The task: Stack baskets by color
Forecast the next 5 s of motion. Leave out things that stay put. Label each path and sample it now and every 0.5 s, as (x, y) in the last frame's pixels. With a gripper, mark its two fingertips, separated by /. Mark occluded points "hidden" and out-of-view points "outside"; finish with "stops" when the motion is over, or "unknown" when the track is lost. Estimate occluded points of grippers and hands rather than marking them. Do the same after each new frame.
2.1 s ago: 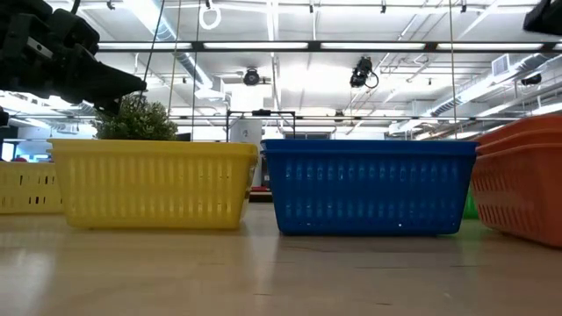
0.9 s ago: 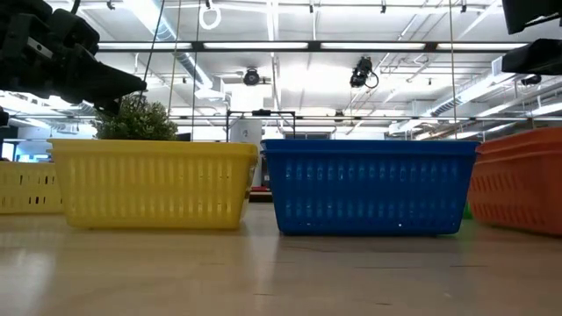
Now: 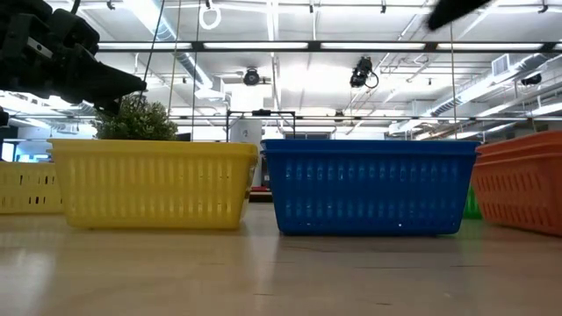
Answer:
green basket: hidden hidden hidden hidden hidden hidden hidden hidden hidden (249, 184) (262, 176)
robot's left gripper: (142, 84)/(140, 82) (142, 84)/(140, 82) (142, 84)/(140, 82) (144, 41)/(142, 38) (173, 36)/(173, 36) (176, 102)/(172, 98) (213, 180)/(220, 178) (207, 156)/(214, 157) (208, 185)/(214, 186) (242, 172)/(240, 172) (249, 159)/(247, 160)
robot's right gripper: (442, 29)/(426, 37) (238, 8)/(249, 21) (222, 54)/(235, 55) (303, 32)/(309, 35) (334, 7)/(338, 15) (352, 5)/(356, 12) (399, 5)/(404, 10) (411, 5)/(416, 9) (413, 2)/(417, 7) (409, 6)/(414, 10) (352, 29)/(353, 32)

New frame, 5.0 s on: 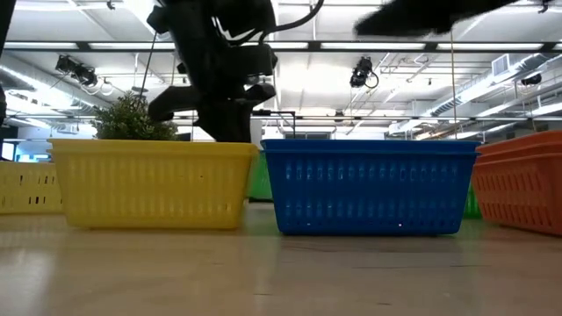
green basket: (262, 176) (283, 169) (290, 166) (371, 116) (491, 123) (494, 147) (497, 149) (488, 159) (473, 180) (470, 184) (467, 184)
robot's left gripper: (249, 159)/(247, 160) (270, 149)/(269, 149) (275, 146)/(274, 147) (250, 133)/(247, 142) (250, 135)/(251, 141) (255, 132)/(256, 137) stops
robot's right gripper: (352, 29)/(353, 32) (320, 139)/(312, 134) (308, 171)/(302, 166) (353, 120)/(353, 120) (488, 114)/(488, 114) (500, 143)/(496, 143) (492, 140)/(483, 140) (469, 138)/(468, 138) (490, 150)/(485, 151) (453, 135)/(452, 138) (459, 180)/(454, 178)

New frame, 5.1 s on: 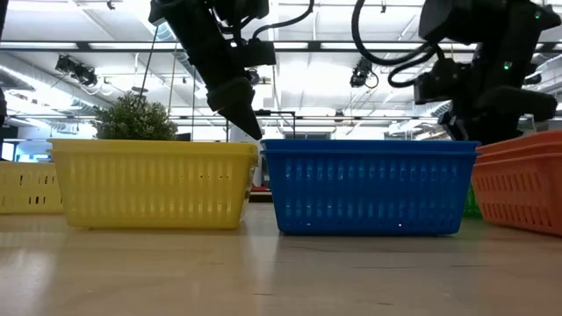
green basket: (466, 184) (455, 183) stops
stack of green baskets: (466, 190) (455, 188) stops
yellow basket: (42, 188) (42, 188) (42, 188) (42, 188) (42, 188) (42, 188) (42, 188) (55, 149) (157, 31) (166, 52) (153, 78)
robot's left gripper: (258, 133)/(259, 138) (258, 133)/(259, 138) (256, 134)/(258, 138) (187, 130)/(185, 134) (67, 107)/(64, 107) (89, 168)/(84, 168) (80, 180)/(71, 185) (59, 174)/(59, 175) outside (211, 25)/(211, 25) (194, 63)/(194, 62)
robot's right gripper: (463, 185)/(457, 183) (461, 187)/(456, 186) (433, 148)/(425, 148) (364, 30)/(361, 44) (356, 24)/(352, 40) outside/(375, 17) outside outside outside outside outside

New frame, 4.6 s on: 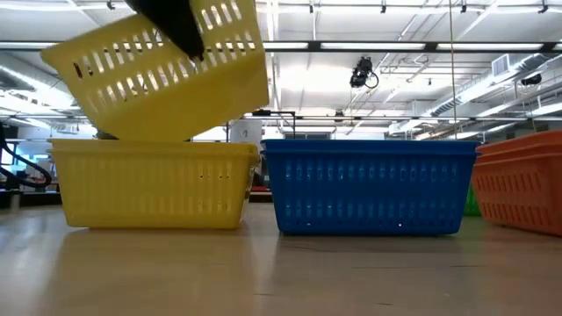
yellow basket: (162, 64) (150, 82) (156, 145) (154, 174) (154, 174) (154, 174) (154, 174) (154, 174) (154, 174) (151, 174) (145, 174)
blue basket: hidden hidden hidden hidden hidden hidden hidden (4, 41) (192, 43) (327, 86) (346, 176)
stack of blue baskets: (370, 186) (370, 186) (370, 186) (370, 186) (370, 186) (370, 186) (370, 186) (370, 186) (370, 186) (362, 186) (346, 187)
robot's left gripper: (205, 45)/(205, 45) (188, 70)/(188, 69) (198, 100)/(195, 97) (177, 32)/(171, 15) outside outside outside outside outside (345, 41)/(346, 40) (362, 73)/(367, 66)

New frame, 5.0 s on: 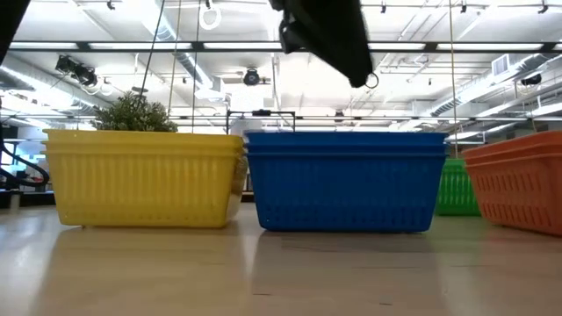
stack of orange baskets: (543, 183) (543, 183) (543, 183) (543, 183) (539, 183) (522, 184) stops
yellow basket: (145, 174) (145, 174) (145, 174) (145, 174) (145, 174) (145, 174) (141, 171) (128, 144) (201, 152) (221, 166) (222, 175)
stack of yellow baskets: (145, 183) (145, 183) (145, 183) (145, 183) (145, 183) (145, 183) (141, 181) (127, 153) (201, 159) (222, 170) (223, 180)
robot's left gripper: (362, 73)/(367, 66) (326, 10)/outside (115, 27)/(101, 21) (61, 99)/(46, 97) (171, 126)/(151, 122) (149, 134)/(130, 132) (131, 141)/(123, 140) (134, 115)/(134, 115) (240, 139)/(242, 139) (244, 150)/(246, 150) (246, 160)/(250, 159)

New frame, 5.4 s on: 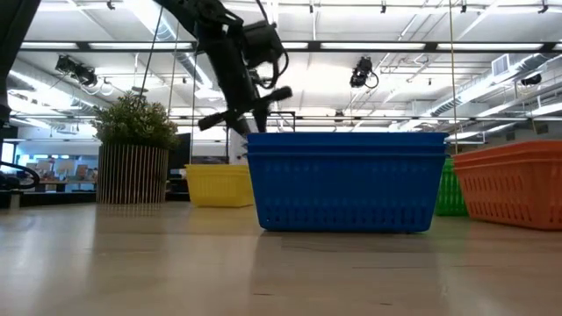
blue basket: (346, 176) (346, 176) (346, 176) (346, 176) (320, 161) (296, 156) (290, 168) (293, 176) (295, 183) (291, 184) (288, 184)
stack of blue baskets: (346, 187) (346, 187) (346, 187) (346, 187) (320, 171) (296, 163) (291, 174) (293, 181) (295, 188) (291, 189) (288, 189)
robot's left gripper: (258, 153)/(265, 150) (234, 81)/(241, 74) outside outside (182, 1)/outside (195, 61)/(202, 60) (194, 43)/(201, 45) stops
robot's right gripper: outside outside (383, 23)/(352, 62) (339, 144)/(325, 150) (349, 171)/(346, 170) (323, 155)/(320, 155) (323, 169)/(318, 168) (331, 153)/(318, 148) (343, 183)/(343, 183) (325, 170)/(325, 169) (326, 151)/(326, 151)

